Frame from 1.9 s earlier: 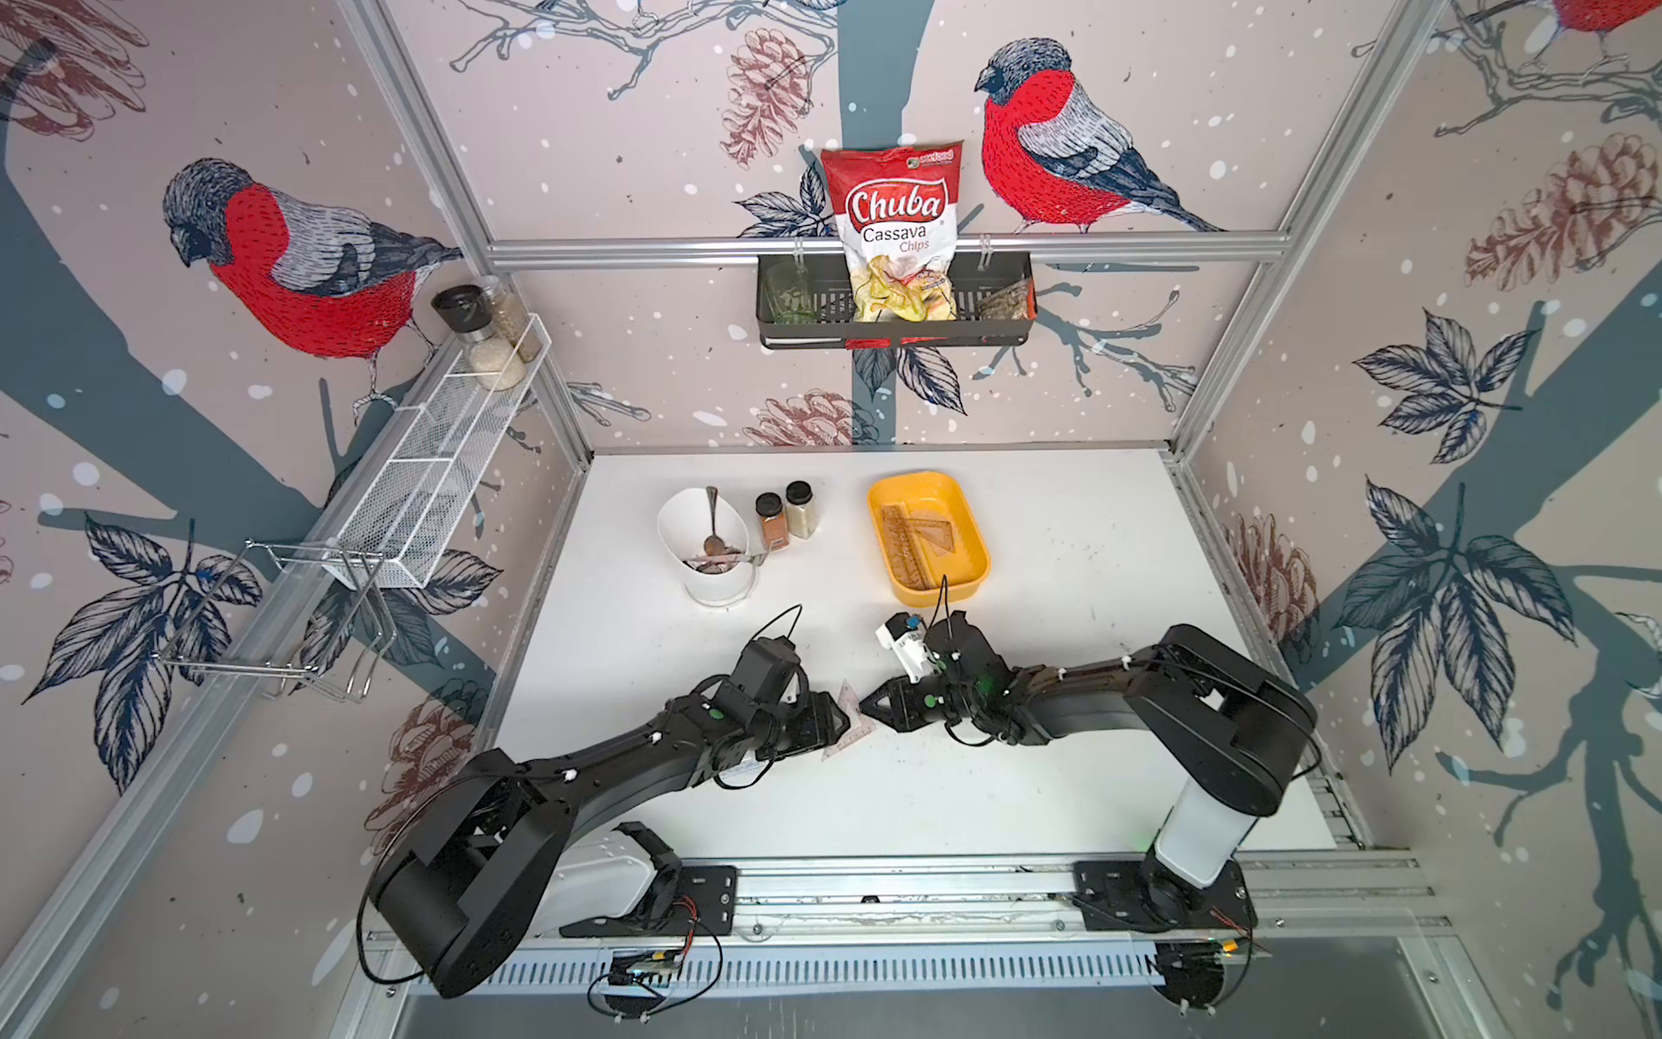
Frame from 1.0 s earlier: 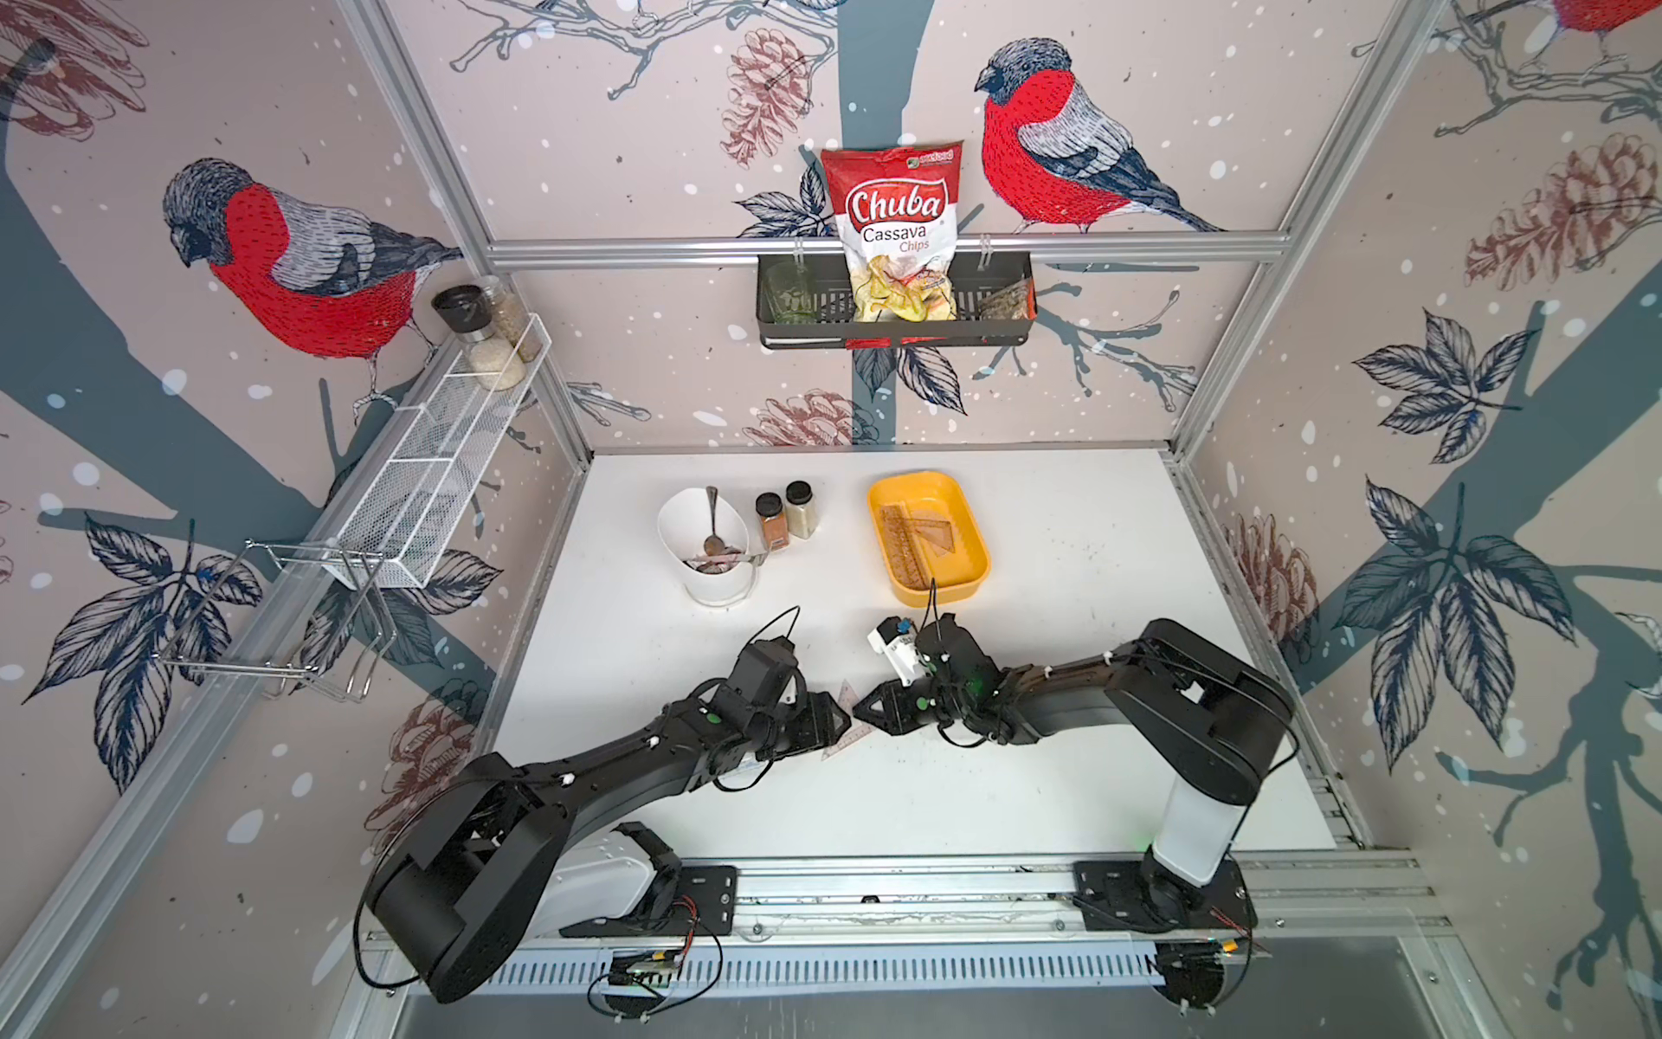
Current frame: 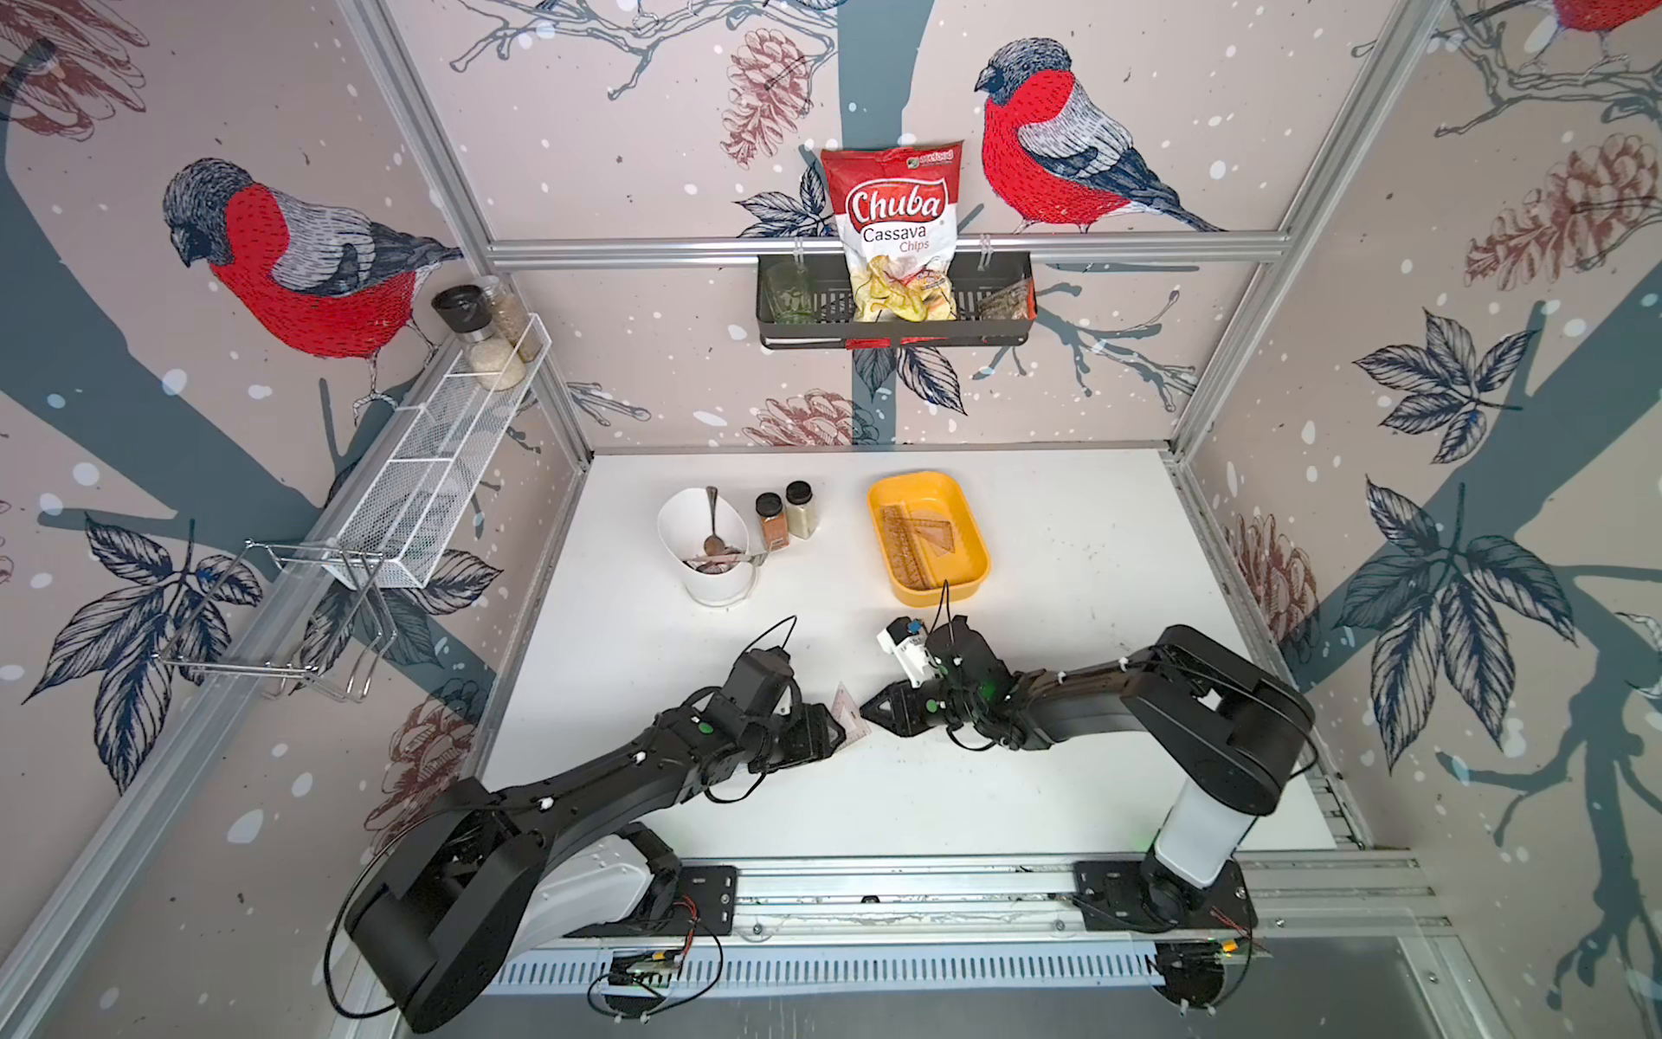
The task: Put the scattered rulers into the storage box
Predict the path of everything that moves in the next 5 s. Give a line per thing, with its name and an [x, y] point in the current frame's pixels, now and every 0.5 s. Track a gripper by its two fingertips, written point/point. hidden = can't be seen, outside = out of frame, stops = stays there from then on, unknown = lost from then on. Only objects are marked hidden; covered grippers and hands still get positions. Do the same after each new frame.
pink triangle ruler: [847, 722] [846, 722] [844, 722] [844, 722] [843, 722] [841, 722] [841, 722] [840, 724] [832, 722] [827, 689] [840, 641]
robot's left gripper: [805, 747]/[842, 737] [802, 754]/[839, 742] [813, 755]/[849, 744] [813, 754]/[849, 743] [808, 756]/[845, 744] [806, 763]/[844, 751] [808, 763]/[846, 752] [820, 759]/[837, 753] [818, 756]/[820, 756] [816, 710]/[817, 709] [832, 659]/[834, 658]
robot's right gripper: [861, 713]/[869, 710] [854, 718]/[863, 715] [852, 719]/[860, 716] [848, 710]/[856, 707] [845, 713]/[853, 710] [843, 713]/[851, 710] [844, 714]/[851, 711] [844, 716]/[851, 713] [852, 714]/[860, 711] [860, 671]/[869, 667] [869, 637]/[882, 638]

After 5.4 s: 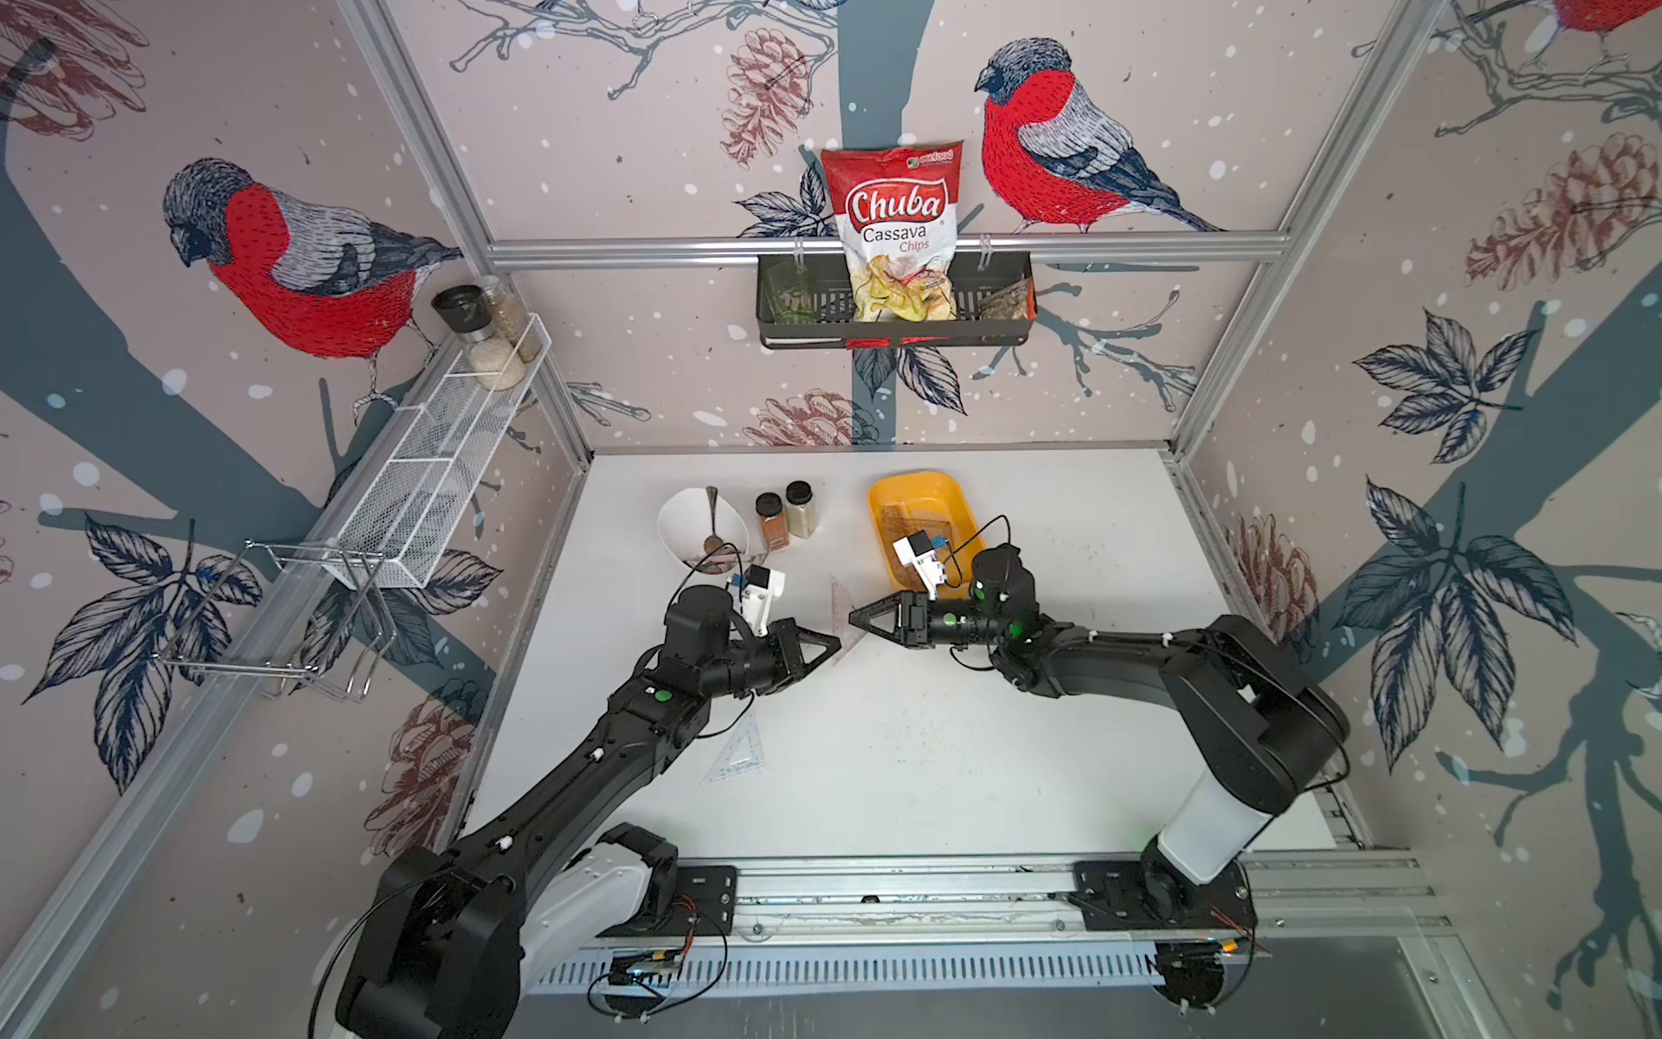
pink triangle ruler: [847, 618] [838, 607] [905, 551] [927, 540] [922, 551] [927, 553] hidden [927, 553] stops
clear bluish triangle ruler: [740, 751] [740, 751] [740, 751] [740, 751] [740, 751] [740, 751] [740, 751] [738, 751] [740, 747] [764, 732] [816, 701]
robot's left gripper: [837, 644]/[838, 643] [833, 638]/[834, 637] [791, 611]/[826, 601] [771, 603]/[812, 595] [765, 604]/[808, 596] [753, 600]/[796, 590] [707, 609]/[750, 591] [667, 641]/[709, 614] [669, 646]/[710, 619] [679, 649]/[720, 624] [730, 675]/[767, 655]
robot's right gripper: [851, 618]/[858, 621] [846, 607]/[846, 607] [897, 539]/[899, 539] [917, 522]/[918, 521] [901, 539]/[903, 539] [905, 523]/[919, 521] [857, 597]/[875, 587] [745, 730]/[765, 708] [738, 745]/[760, 719] [778, 712]/[797, 693] [814, 677]/[836, 661]

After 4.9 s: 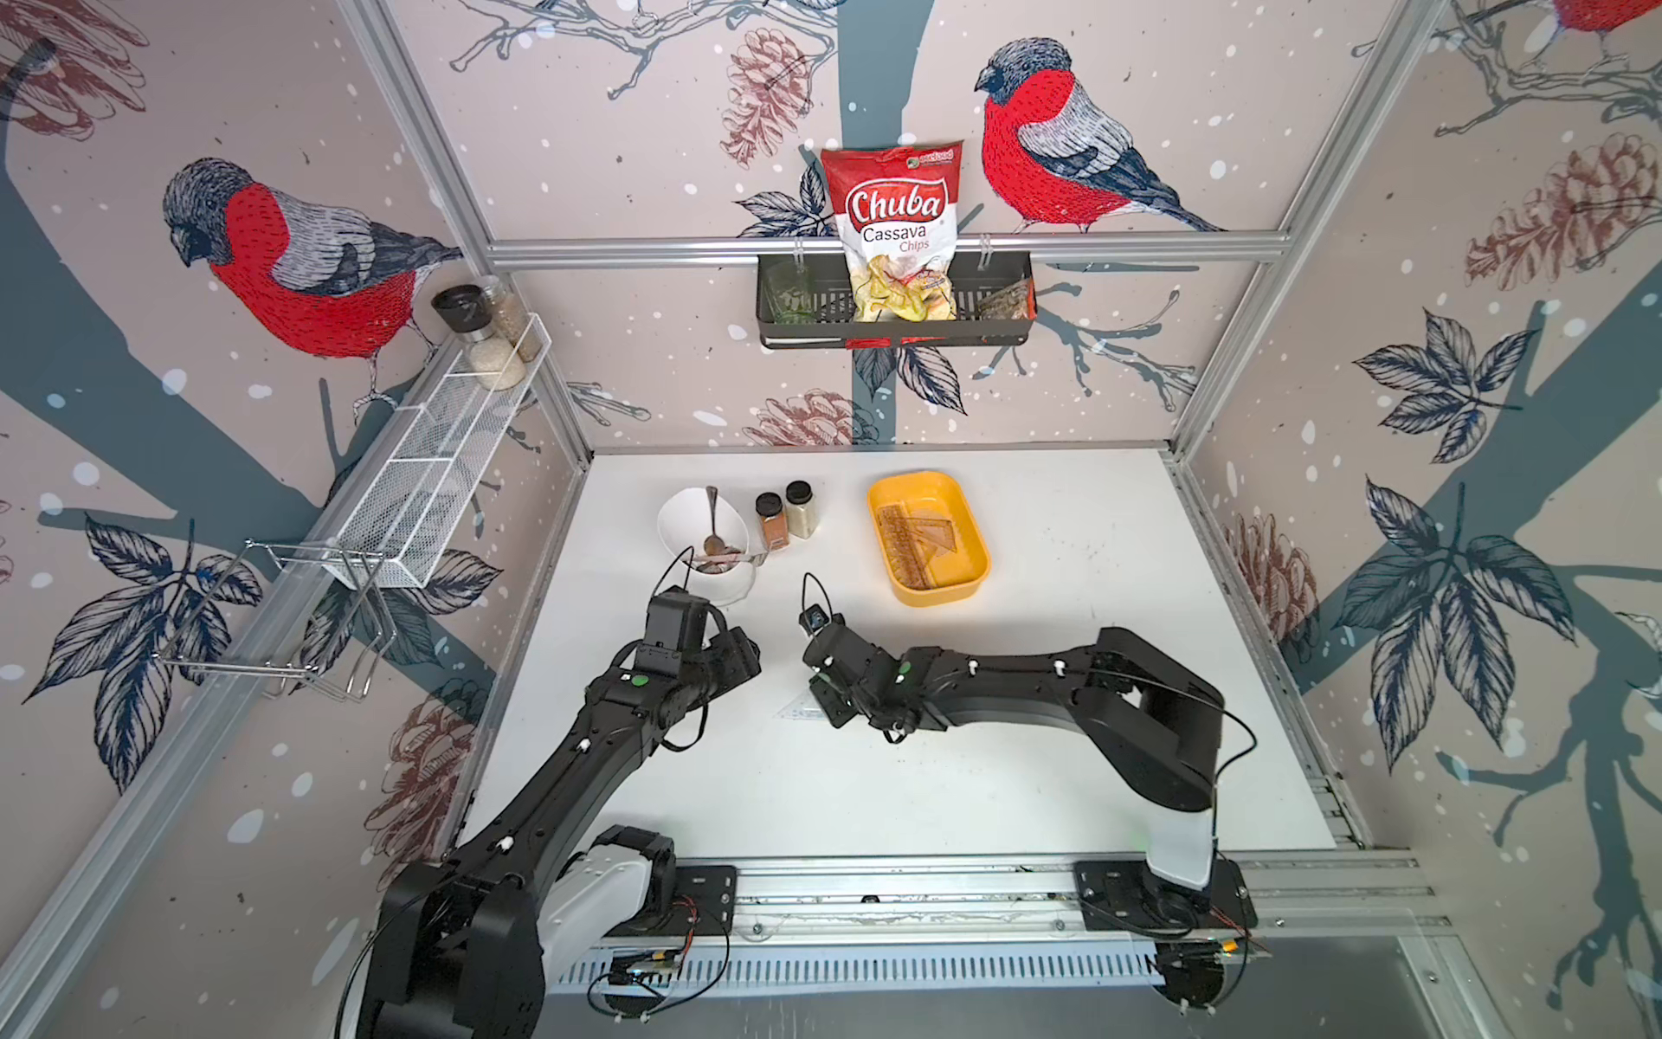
robot's left gripper: [718, 671]/[756, 650] [740, 702]/[774, 683] [746, 707]/[777, 689] [746, 710]/[778, 693] [747, 712]/[778, 695] [752, 715]/[783, 697] [767, 712]/[792, 697] [761, 706]/[784, 692] stops

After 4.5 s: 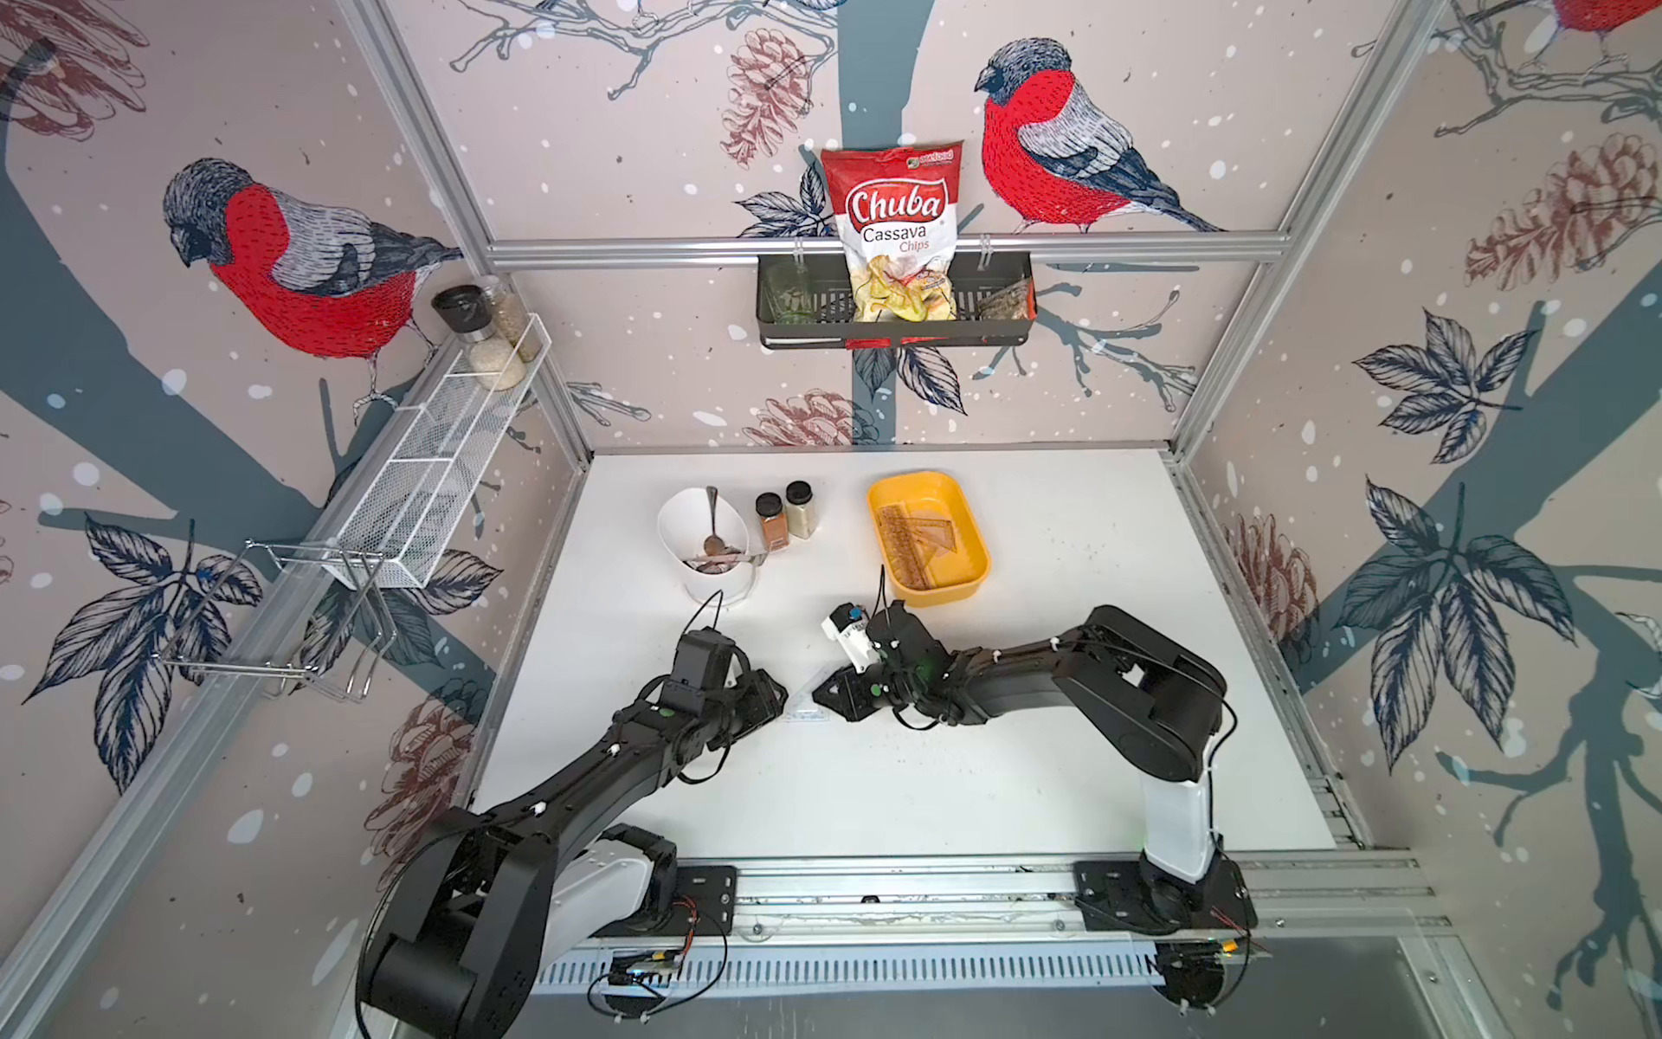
clear bluish triangle ruler: [813, 701] [813, 701] [813, 702] [813, 706] [815, 709] [825, 692] [841, 649] [846, 623] [871, 554] [935, 529] [927, 538]
robot's left gripper: [757, 712]/[785, 694] [753, 714]/[785, 695] [765, 711]/[795, 693] [782, 714]/[803, 700] [800, 709]/[814, 698] [812, 695]/[814, 694] [845, 642]/[846, 641] [848, 631]/[849, 630] [824, 591]/[853, 581] stops
robot's right gripper: [813, 698]/[820, 695] [817, 699]/[823, 696] [819, 701]/[825, 698] [817, 701]/[823, 698] [821, 704]/[827, 701] [846, 689]/[854, 686] [869, 665]/[876, 658] [857, 641]/[858, 641] [896, 540]/[897, 540] [940, 525]/[941, 524] [926, 537]/[928, 536]

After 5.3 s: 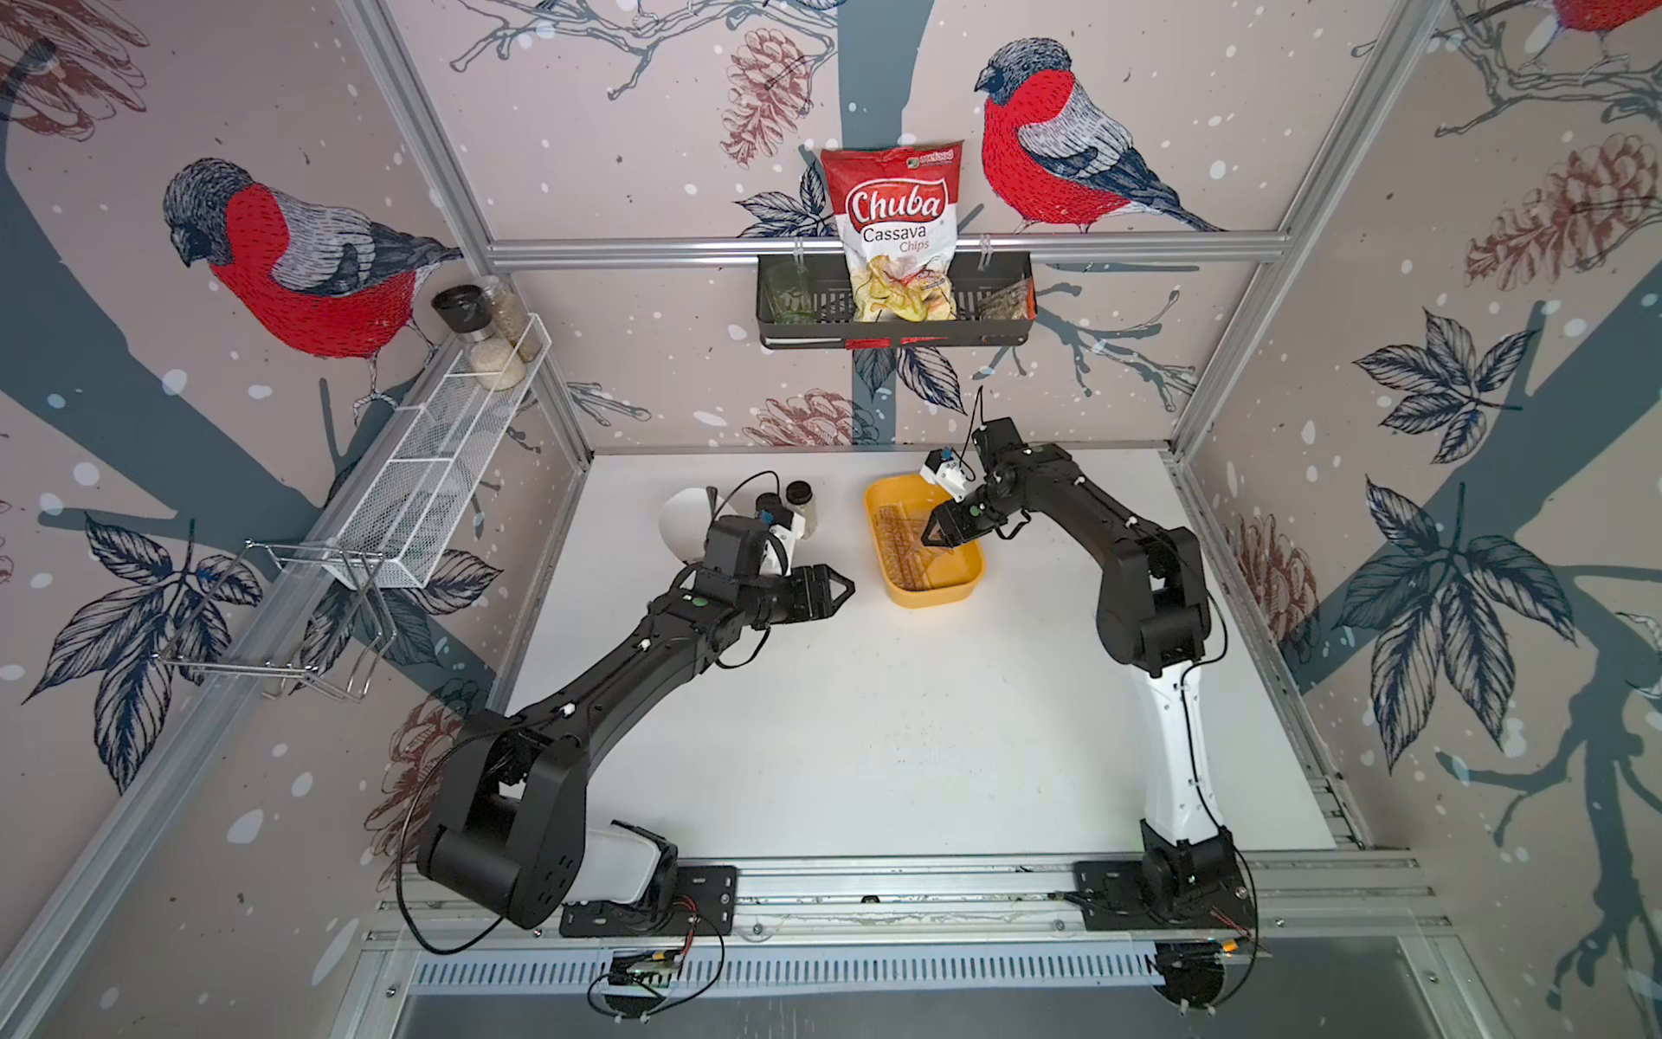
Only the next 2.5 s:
robot's left gripper: [820, 592]/[853, 587] [794, 579]/[843, 572] [686, 616]/[750, 611] [654, 607]/[715, 604] [643, 582]/[703, 576] unknown
robot's right gripper: [922, 541]/[939, 534] [948, 509]/[975, 499] [1072, 562]/[1140, 564] [1122, 596]/[1188, 616] [1116, 571]/[1179, 590] unknown

